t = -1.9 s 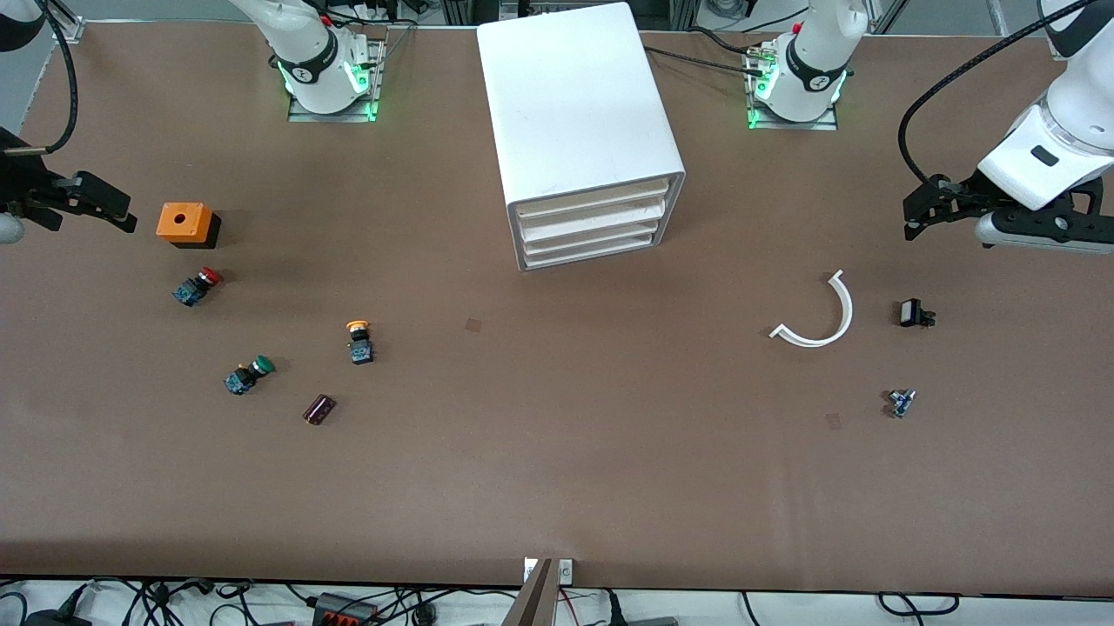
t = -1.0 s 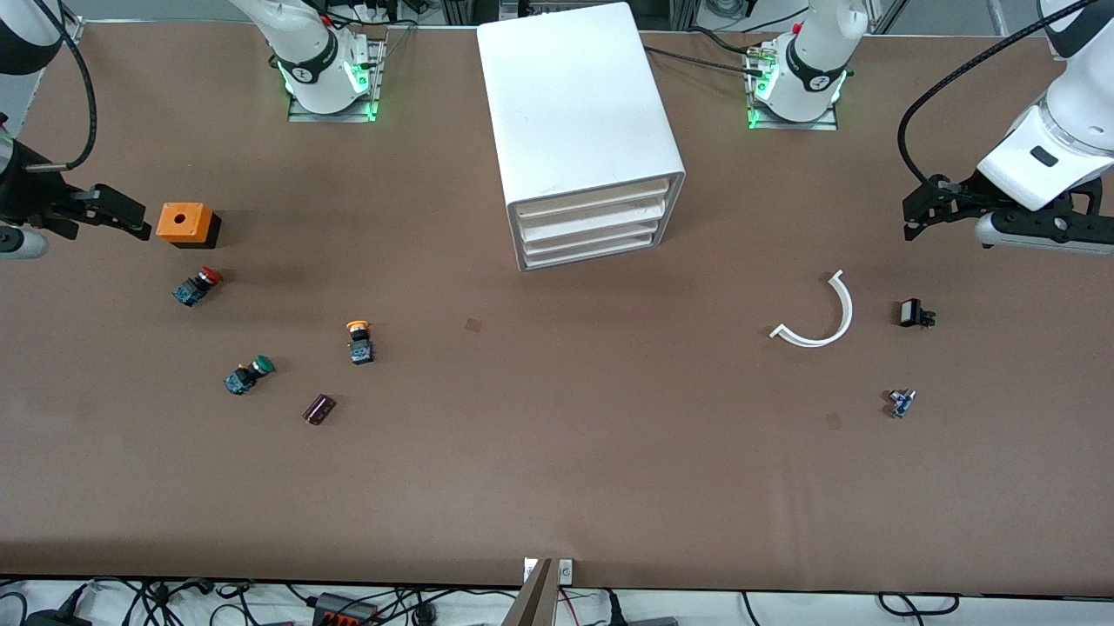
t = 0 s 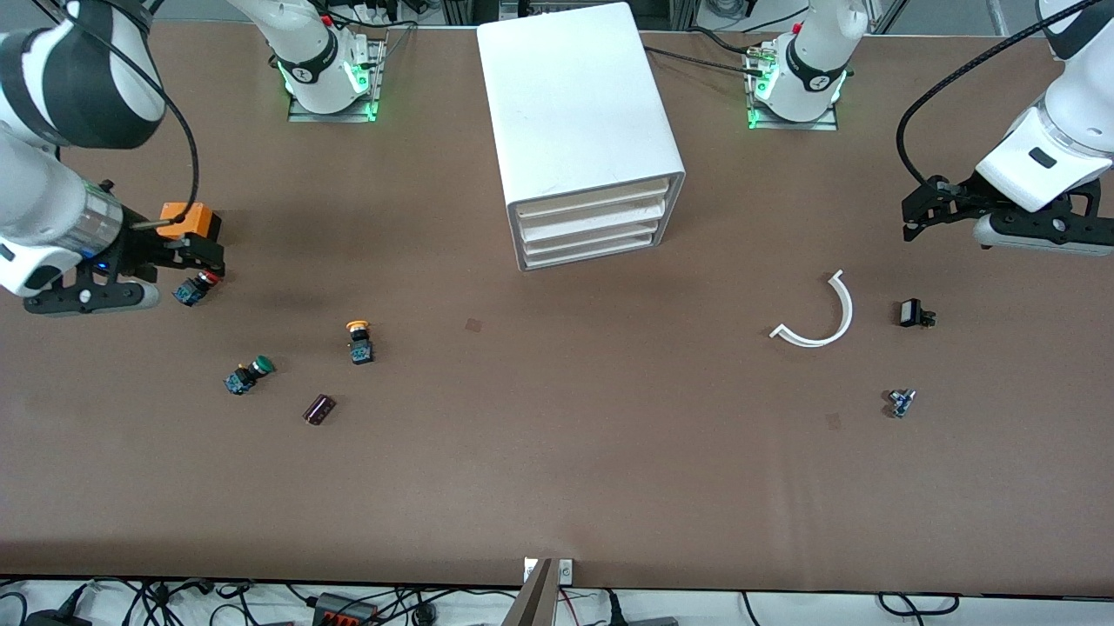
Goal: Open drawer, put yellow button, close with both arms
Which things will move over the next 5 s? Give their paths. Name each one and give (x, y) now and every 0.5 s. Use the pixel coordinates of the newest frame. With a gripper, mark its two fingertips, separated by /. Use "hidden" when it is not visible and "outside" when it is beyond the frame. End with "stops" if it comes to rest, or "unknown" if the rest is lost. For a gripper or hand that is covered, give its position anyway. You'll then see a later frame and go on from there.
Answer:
robot's left gripper: (907, 236)/(977, 244) (907, 237)/(978, 244) (906, 235)/(976, 242) (883, 208)/(949, 217) (795, 182)/(841, 198) (710, 214)/(727, 242) (654, 211)/(664, 240) (637, 197)/(643, 223) (627, 189)/(631, 210) (621, 190)/(622, 196) (623, 193)/(624, 198)
robot's right gripper: (157, 276)/(219, 271) (215, 313)/(272, 304) (236, 325)/(291, 316) (269, 339)/(321, 328) (296, 349)/(345, 339) (312, 354)/(359, 343) (325, 351)/(370, 339) (334, 352)/(378, 341) (342, 351)/(378, 342) (352, 350)/(371, 345) (346, 363)/(366, 358)

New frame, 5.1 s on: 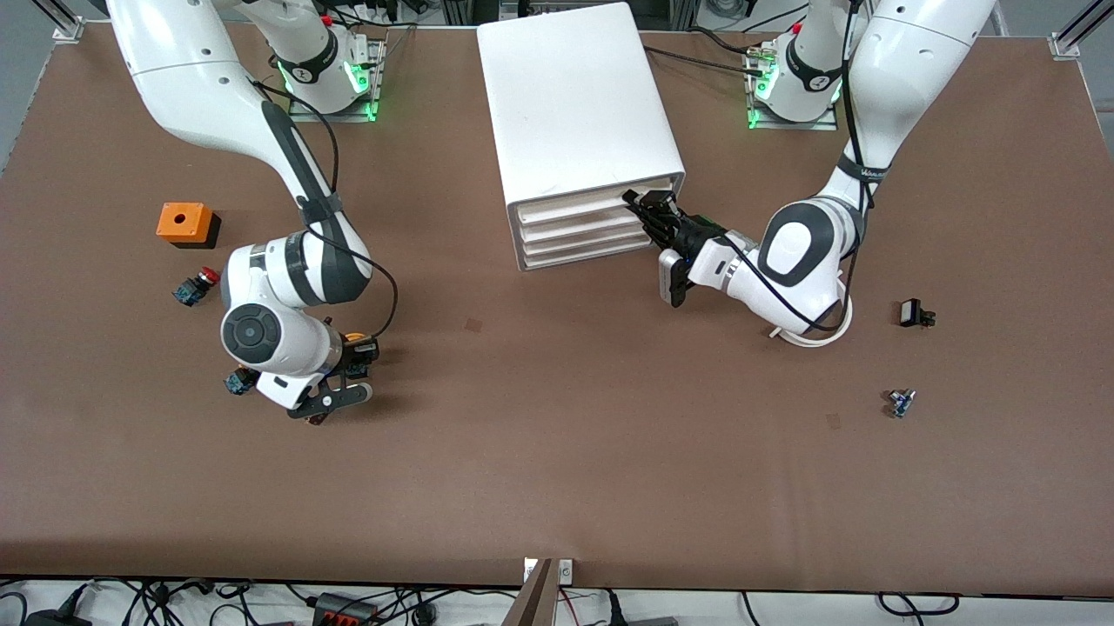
yellow push button: (357, 353) (335, 356) (334, 349) (382, 312) (471, 264) (557, 233) (610, 214) (621, 212) (619, 215) (609, 224) (601, 231)
white drawer: (592, 191) (604, 218) (607, 226) stops
robot's left gripper: (624, 196)/(625, 201) (646, 239)/(647, 245) (655, 252)/(659, 270) (704, 258)/(728, 289) (786, 292)/(840, 302) (867, 320)/(931, 322) (896, 326)/(966, 327) stops
robot's right gripper: (343, 364)/(364, 359) (321, 370)/(344, 364) (315, 371)/(340, 364) (344, 353)/(370, 343) (450, 299)/(475, 287) (540, 258)/(565, 249) (579, 255)/(602, 247) (589, 248)/(612, 240) (588, 242)/(611, 235) (579, 243)/(617, 231) (563, 254)/(621, 240)

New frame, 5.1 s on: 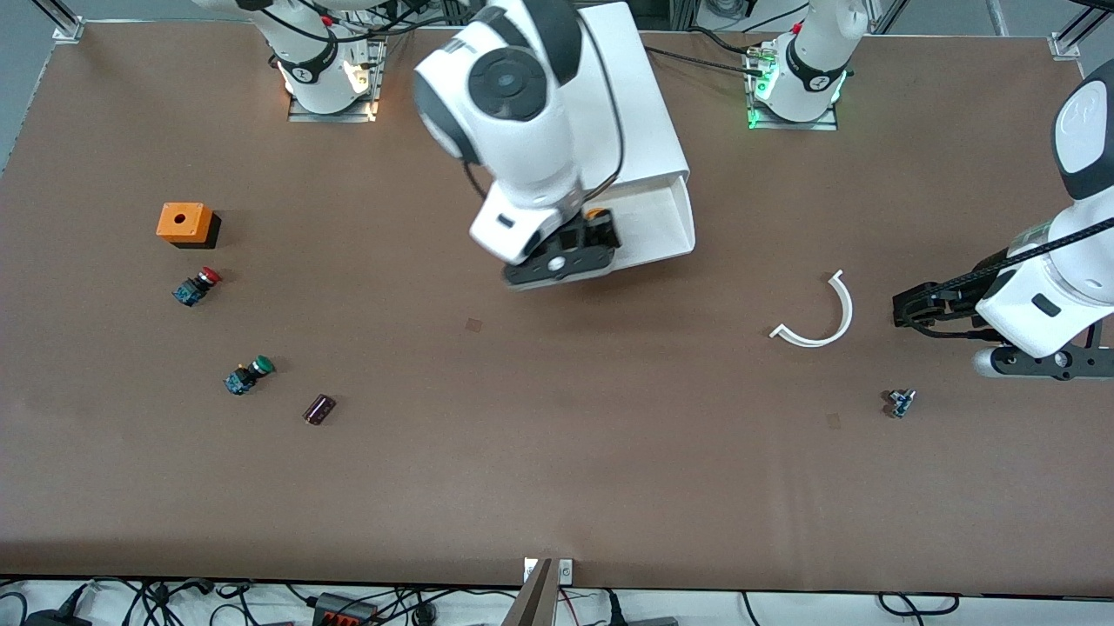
yellow push button: (599, 233) (599, 233) (599, 233) (599, 233) (596, 226) (590, 206) hidden hidden (585, 186) stops
white drawer: (607, 226) (607, 226) (607, 226) (607, 226) (606, 221) (600, 206) (594, 194) stops
robot's left gripper: (897, 319)/(968, 320) (834, 273)/(903, 284) (716, 295)/(778, 301) (621, 305)/(677, 305) (592, 284)/(645, 283) (582, 251)/(634, 248) (578, 231)/(629, 228) (576, 223)/(626, 219) (588, 235)/(639, 231) (692, 286)/(749, 289) (833, 291)/(899, 304)
robot's right gripper: (536, 270)/(596, 260) (423, 325)/(484, 323) (276, 360)/(338, 362) (168, 358)/(234, 364) (69, 319)/(138, 327) (31, 284)/(102, 289) (53, 259)/(121, 263) (59, 246)/(127, 248) (64, 247)/(132, 249) stops

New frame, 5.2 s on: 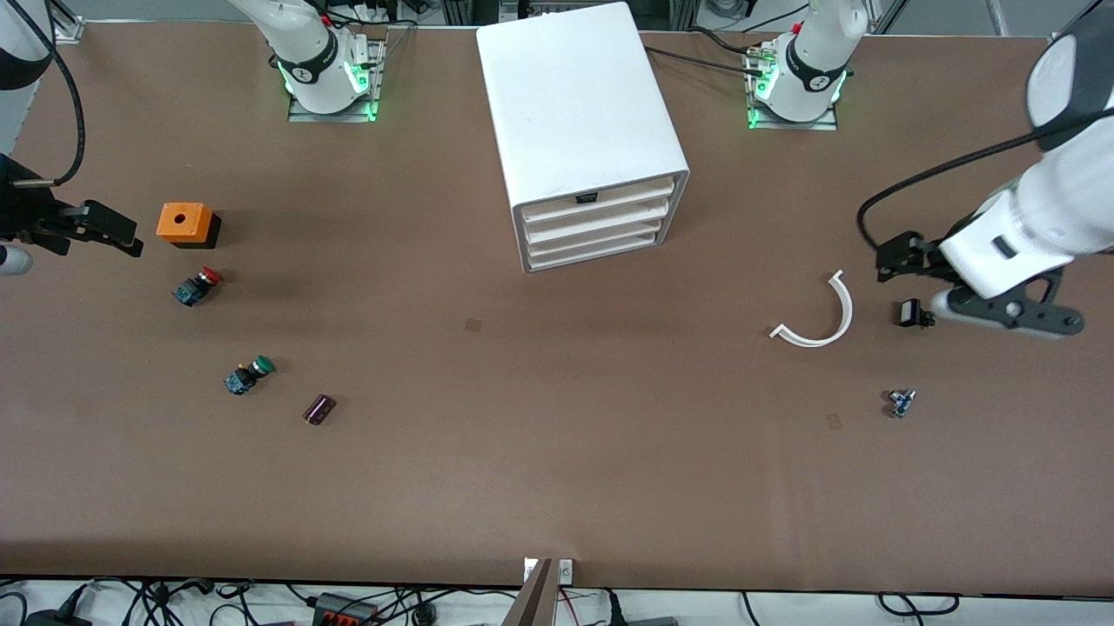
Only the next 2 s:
robot's left gripper: (880, 276)/(949, 290) (916, 253)/(985, 263) (922, 243)/(990, 252) (918, 232)/(987, 242) (918, 231)/(988, 242)

